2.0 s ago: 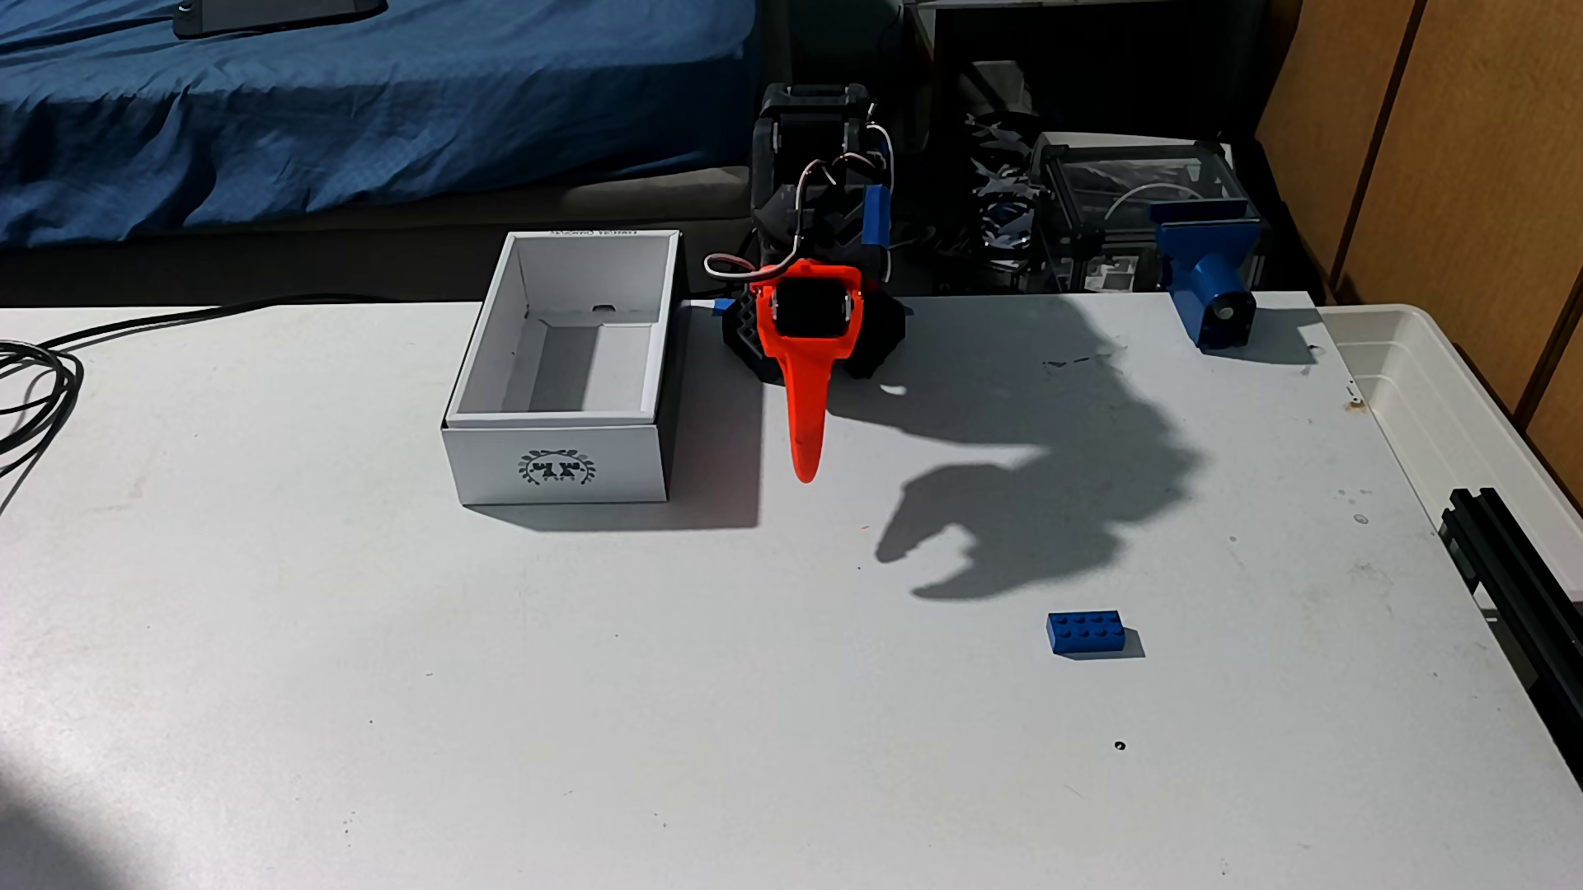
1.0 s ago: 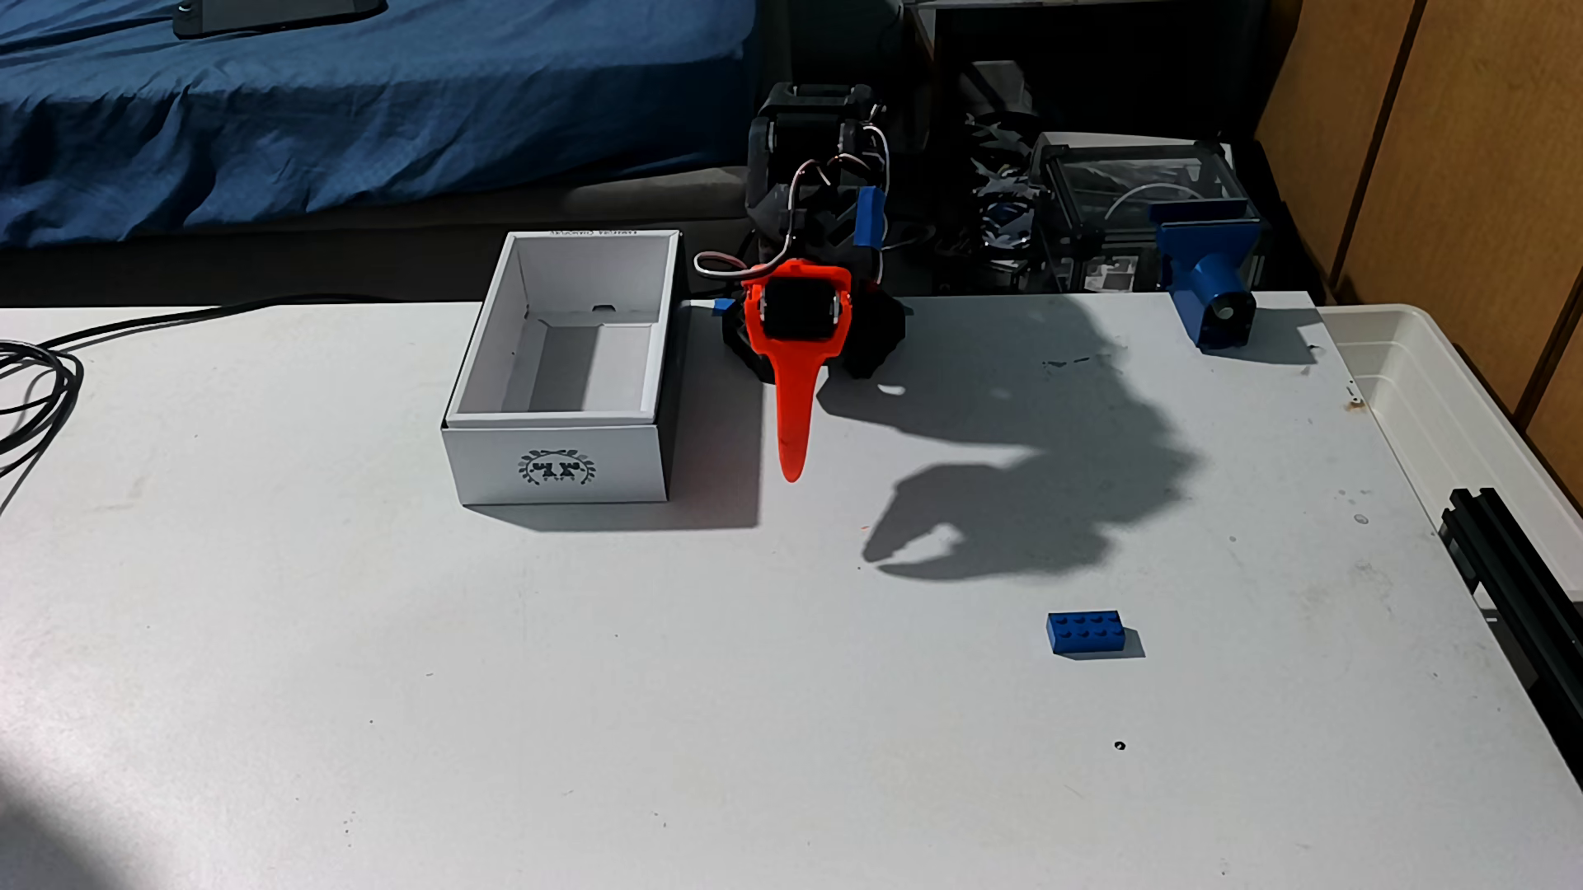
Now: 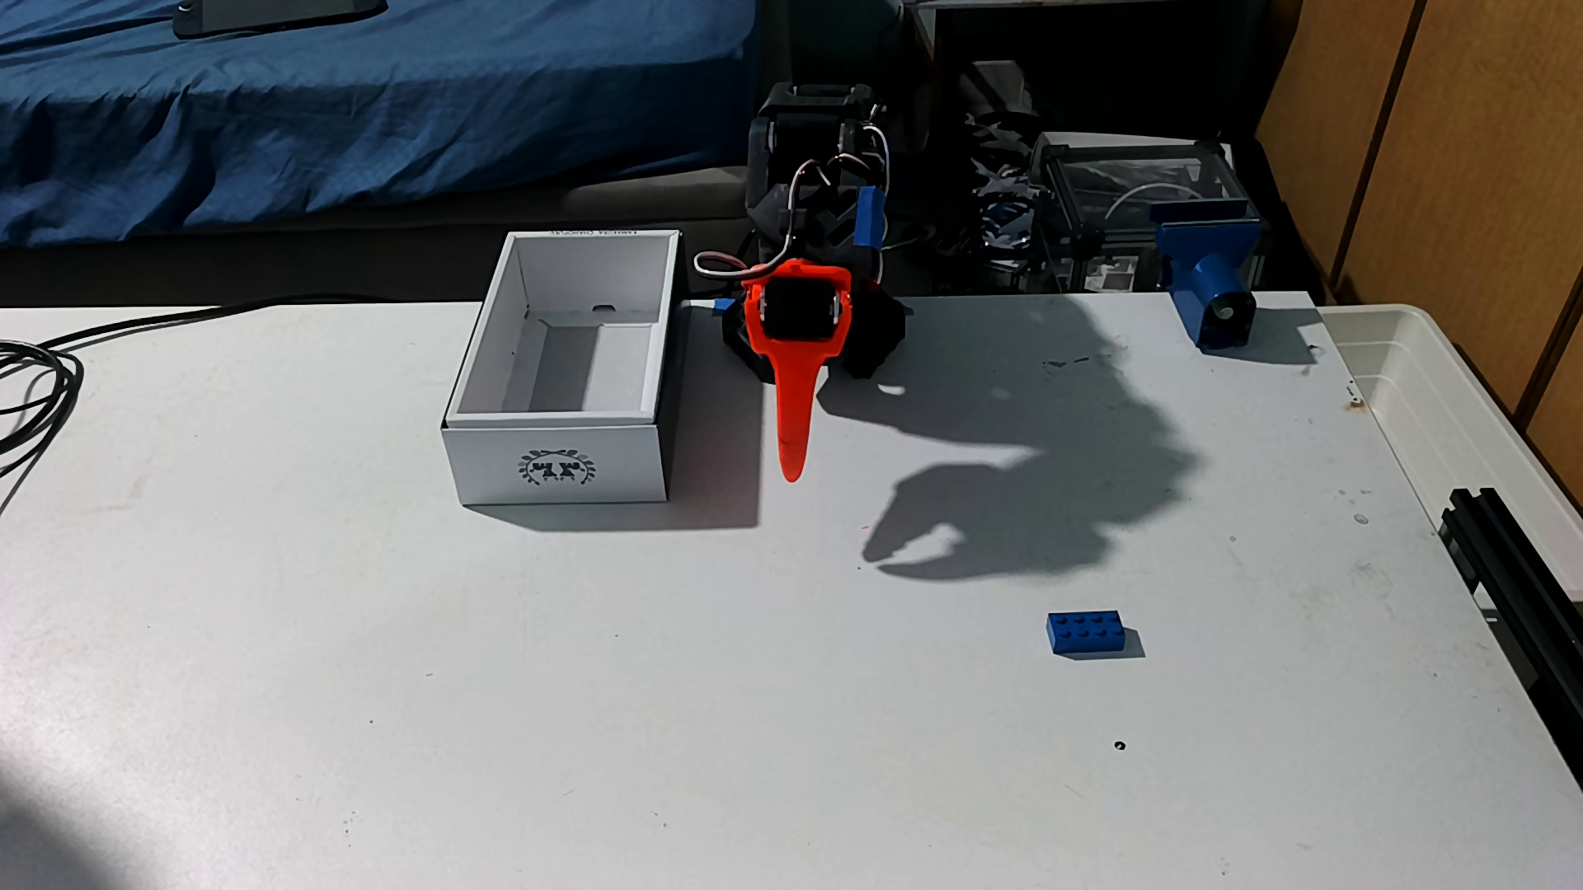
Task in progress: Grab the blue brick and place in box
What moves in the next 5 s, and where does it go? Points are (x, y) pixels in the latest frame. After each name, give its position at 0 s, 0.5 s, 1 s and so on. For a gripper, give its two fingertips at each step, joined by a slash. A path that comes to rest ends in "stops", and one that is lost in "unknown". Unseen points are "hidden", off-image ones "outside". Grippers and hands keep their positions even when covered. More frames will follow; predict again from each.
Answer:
gripper: (792, 482)/(792, 481) (792, 483)/(792, 483) (751, 469)/(751, 469) (725, 410)/(725, 409) (714, 364)/(714, 364) (711, 370)/(711, 370) (785, 413)/(785, 414) (834, 428)/(834, 428) (895, 457)/(895, 458) (933, 496)/(933, 496) (949, 511)/(949, 512)

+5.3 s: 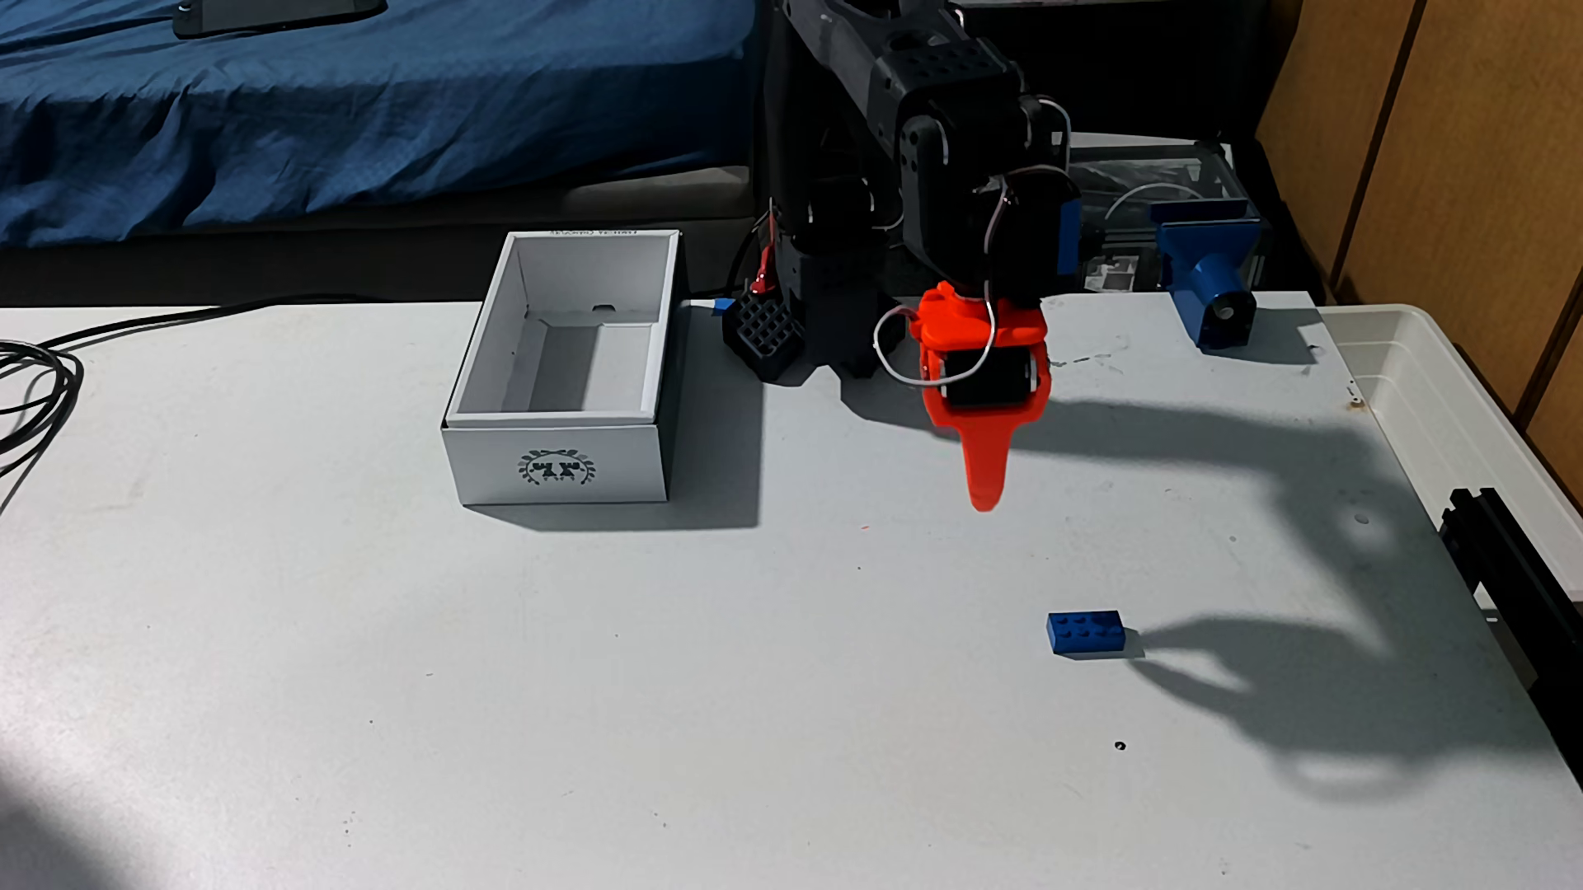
gripper: (983, 513)/(983, 514) (1014, 545)/(1014, 545) (1037, 579)/(1038, 580) (1048, 599)/(1048, 600) (1063, 595)/(1063, 596) (1089, 594)/(1089, 595) (1074, 613)/(1074, 614) (1065, 618)/(1065, 619) (1065, 618)/(1065, 619) (1087, 579)/(1087, 580) (1081, 601)/(1089, 630)

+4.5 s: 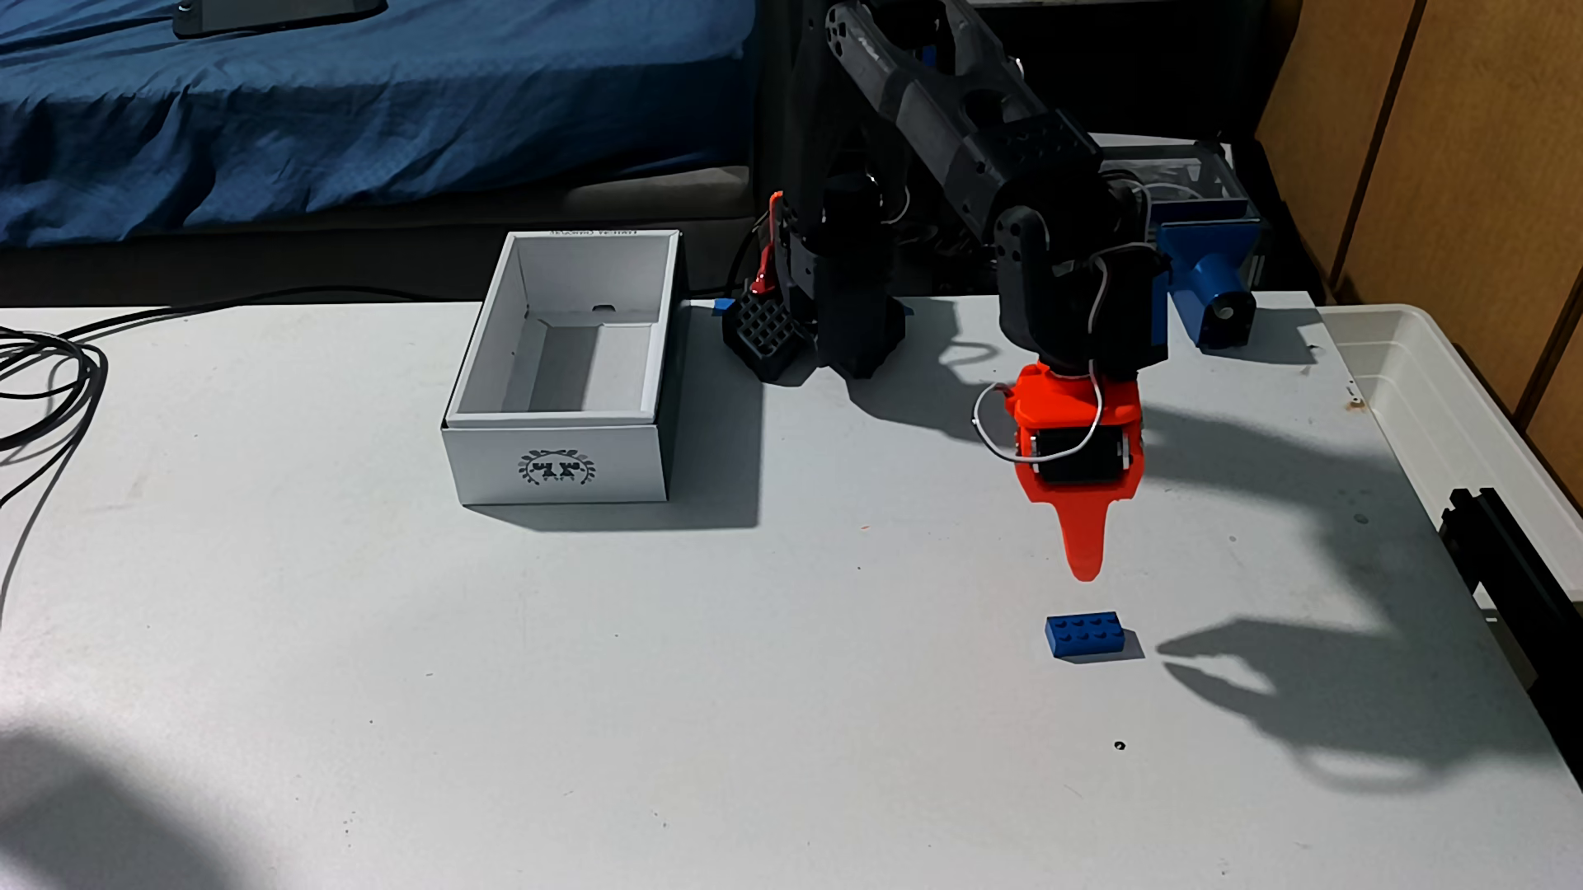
blue toy brick: (1083, 635) (1083, 635) (1083, 635) (1083, 635) (1083, 635) (1083, 635) (1083, 635) (1083, 625) (1081, 611) (1049, 581) (945, 455)
gripper: (1087, 579)/(1087, 580) (1081, 601)/(1089, 630) (1059, 601)/(1072, 646) (1055, 616)/(1067, 665) (1070, 619)/(1084, 668) (1083, 611)/(1098, 660) (1070, 607)/(1085, 657) (1060, 608)/(1074, 656) (1060, 606)/(1063, 618) (1028, 606)/(1030, 617) (925, 458)/(924, 468)

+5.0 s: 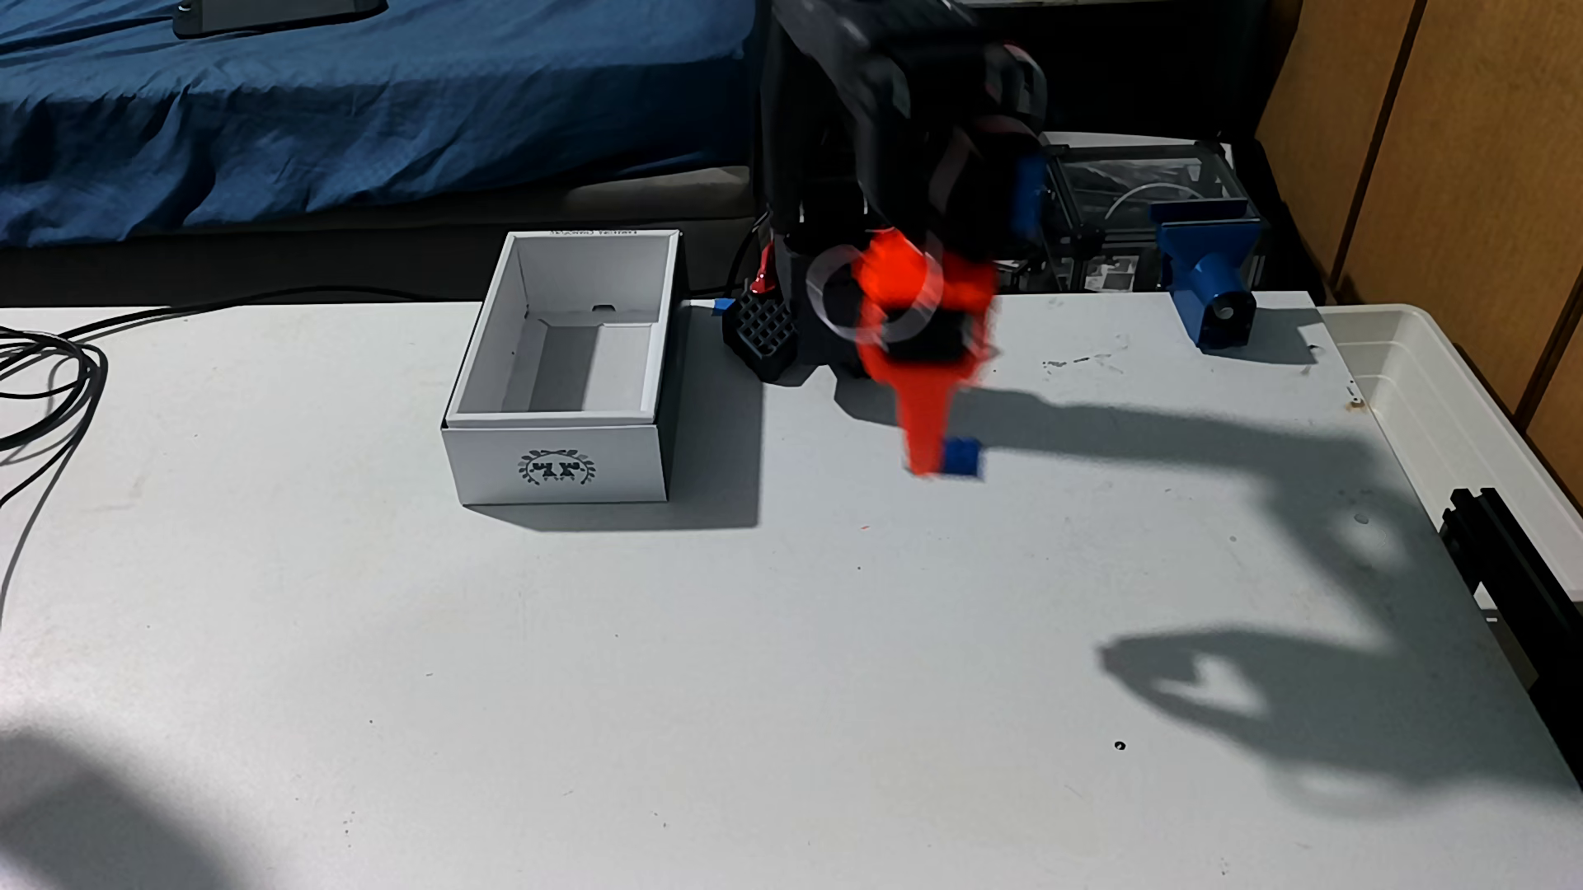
blue toy brick: (945, 455) (731, 364) (557, 287) (565, 325) (573, 364) (581, 403) stops
gripper: (925, 458)/(924, 468) (674, 347)/(668, 354) (551, 287)/(543, 294) (550, 335)/(543, 342) (568, 338)/(559, 347) (557, 319)/(531, 339) (577, 293)/(551, 309) (710, 381)/(695, 389) (851, 401)/(848, 397) (864, 392)/(863, 374) (832, 446)/(838, 433)

